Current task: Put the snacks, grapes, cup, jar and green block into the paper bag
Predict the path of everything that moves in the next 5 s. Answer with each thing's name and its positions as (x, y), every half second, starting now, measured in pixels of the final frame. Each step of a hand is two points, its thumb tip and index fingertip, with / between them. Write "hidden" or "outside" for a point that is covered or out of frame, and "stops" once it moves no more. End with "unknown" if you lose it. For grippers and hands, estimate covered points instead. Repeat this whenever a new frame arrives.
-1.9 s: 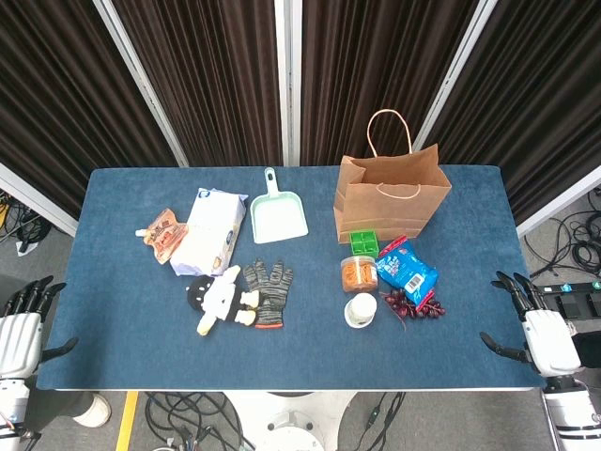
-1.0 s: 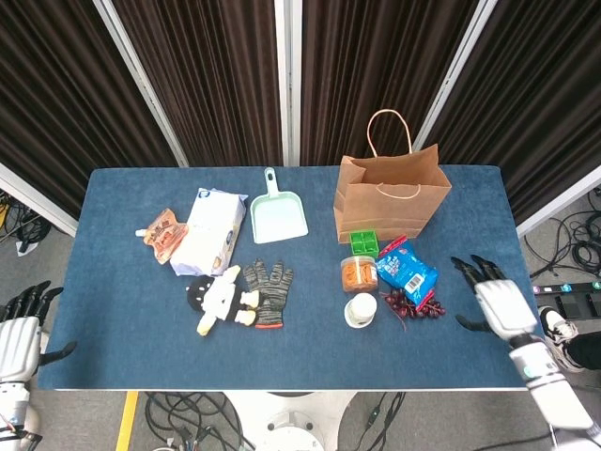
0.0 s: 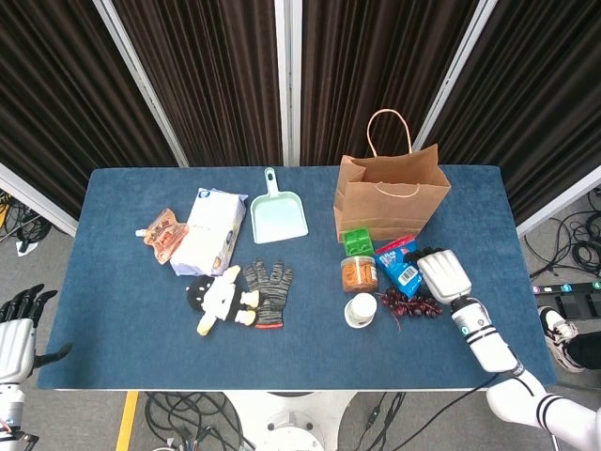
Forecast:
blue snack bag: (400, 266) (408, 226) (410, 186) (409, 169) (407, 176) (408, 171) hidden hidden hidden hidden hidden
green block: (358, 243) (346, 248) (342, 250) stops
right robot hand: (419, 287)/(404, 258) (436, 264)/(417, 221) (437, 225)/(422, 175) (430, 198)/(420, 153) (424, 198)/(417, 158) (424, 190)/(416, 152) (419, 186)/(424, 129) (421, 233)/(413, 186) (432, 319)/(415, 272) (416, 317)/(399, 272) (402, 314)/(391, 279)

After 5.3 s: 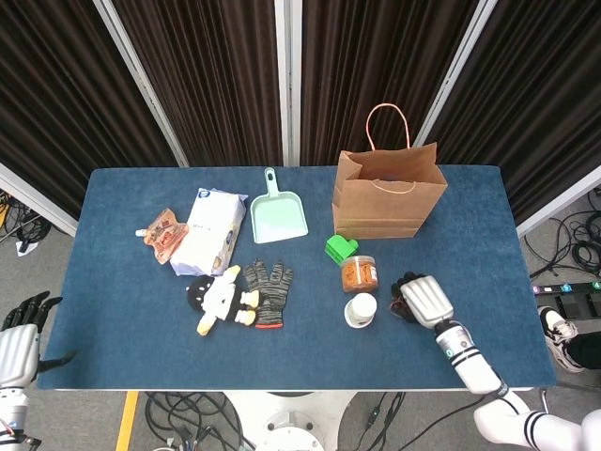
bunch of dark red grapes: (410, 303) (426, 277) (447, 211) (455, 146) (425, 158) (409, 180) (411, 184) (411, 184) (411, 184) (411, 184) hidden
white paper cup: (361, 310) (361, 310) (361, 310) (361, 310) (361, 310) (361, 310) (361, 310) (361, 310) (360, 310) (353, 289) (402, 195)
right robot hand: (395, 309)/(393, 288) (420, 281)/(414, 256) (445, 209)/(444, 185) (455, 140)/(459, 113) (432, 151)/(436, 116) (416, 183)/(421, 140) (407, 248)/(394, 199) (393, 319)/(354, 271) (376, 322)/(338, 289) (364, 300)/(343, 273) (412, 215)/(412, 179)

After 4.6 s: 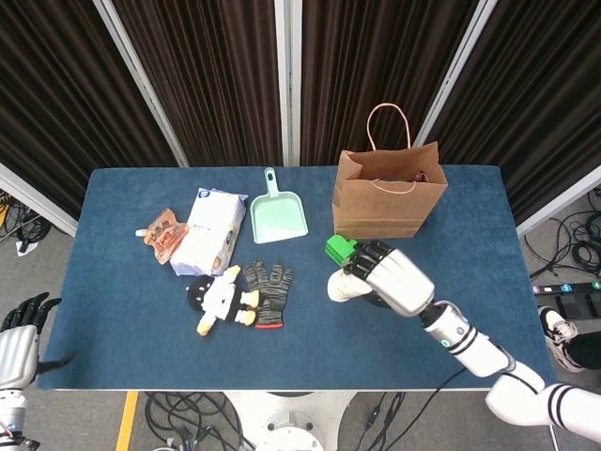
white paper cup: (351, 284) (414, 173) (415, 165) (400, 182) hidden hidden hidden hidden hidden hidden hidden
clear jar with orange contents: hidden (360, 274) (360, 274) (360, 274) (360, 274) (360, 274) (360, 274) (360, 274) (352, 267) (387, 210) (423, 153)
right robot hand: (362, 295)/(344, 269) (424, 195)/(429, 156) (422, 181)/(425, 143) (420, 177)/(429, 116) (405, 245)/(394, 196) (390, 299)/(365, 258) (379, 299)/(357, 244) (370, 294)/(351, 246) (361, 284)/(344, 245) (391, 231)/(386, 185) (423, 177)/(428, 123)

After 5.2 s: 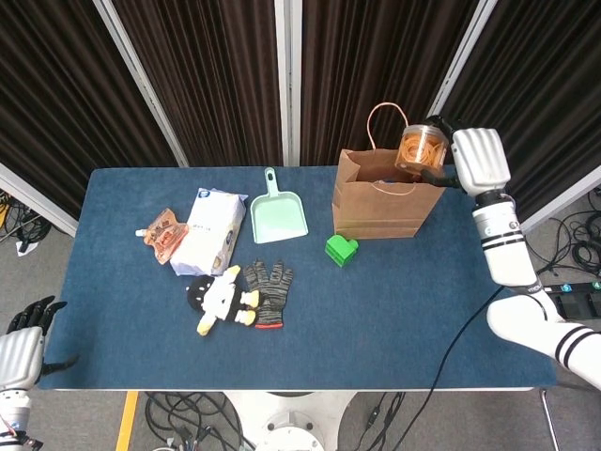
clear jar with orange contents: (421, 150) (410, 162) (386, 189) (382, 193) (381, 194) (381, 194) (381, 195) stops
green block: (342, 250) (342, 250) (342, 250) (342, 250) (342, 250) (342, 250) hidden (332, 255) (334, 233) (397, 162) (401, 156)
right robot hand: (422, 173)/(425, 120) (411, 181)/(423, 127) (403, 198)/(407, 145) (378, 262)/(364, 221) (368, 284)/(333, 243) (351, 266)/(321, 238) (346, 264)/(321, 244) (336, 269)/(314, 246) (341, 251)/(324, 221) (393, 184)/(393, 142) (398, 175)/(402, 122)

